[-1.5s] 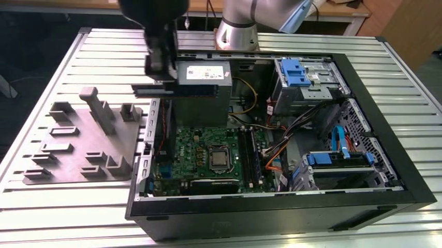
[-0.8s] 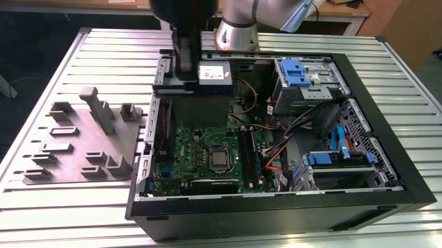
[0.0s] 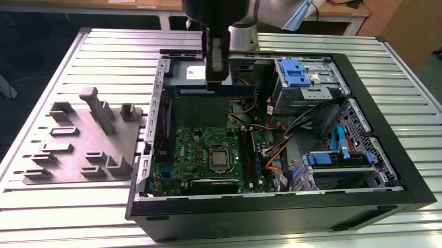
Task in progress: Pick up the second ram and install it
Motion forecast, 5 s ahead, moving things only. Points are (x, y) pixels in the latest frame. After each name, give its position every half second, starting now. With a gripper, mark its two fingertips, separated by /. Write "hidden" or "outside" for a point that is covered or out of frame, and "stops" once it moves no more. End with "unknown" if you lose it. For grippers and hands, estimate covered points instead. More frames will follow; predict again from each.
blue RAM stick: (217, 90) (218, 91) (219, 91) (221, 93) (223, 94) (224, 97) (224, 100) (224, 103) (224, 106) (224, 109) (224, 111)
gripper: (214, 95)/(214, 96) (216, 95)/(216, 96) (216, 96)/(217, 97) (219, 97)/(219, 98) (221, 99)/(221, 100) (221, 102)/(221, 103) (222, 105)/(222, 106) (222, 107)/(222, 108) (222, 110)/(222, 111) (222, 112)/(222, 113) (222, 114)/(222, 115)

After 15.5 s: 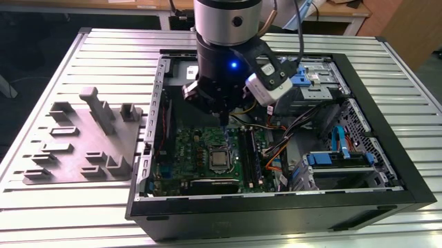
blue RAM stick: (224, 124) (224, 124) (223, 125) (223, 125) (223, 125) (226, 125) (229, 125) (233, 125) (235, 125) stops
gripper: (225, 128)/(224, 128) (225, 128)/(224, 128) (225, 128)/(224, 128) (225, 128)/(224, 128) (225, 128)/(224, 128) (227, 128)/(226, 128) (231, 128)/(230, 128) (234, 128)/(233, 128) (236, 128)/(235, 128) (238, 128)/(237, 128) (239, 129)/(239, 129)

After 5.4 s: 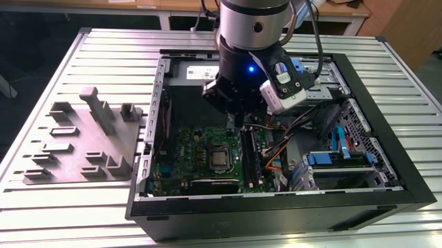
blue RAM stick: (239, 126) (240, 127) (242, 127) (244, 128) (246, 129) (246, 130) (246, 131) (247, 131) stops
gripper: (240, 129)/(239, 129) (241, 130)/(240, 130) (243, 130)/(242, 130) (246, 131)/(245, 131) (247, 132)/(246, 132) (247, 133)/(246, 133) (247, 134)/(246, 134) (248, 135)/(247, 135) stops

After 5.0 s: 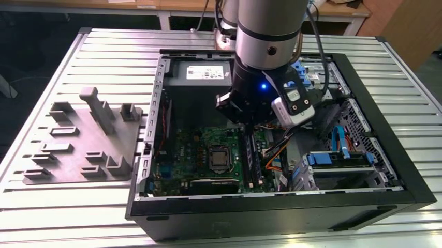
blue RAM stick: (249, 134) (250, 135) (250, 136) (251, 137) (252, 138) (252, 140) (252, 142) (251, 143) stops
gripper: (250, 137)/(249, 137) (250, 138)/(249, 138) (250, 138)/(250, 138) (251, 139)/(251, 139) (252, 141)/(251, 141) (253, 142)/(252, 142) (253, 143)/(252, 143) (252, 145)/(252, 145) stops

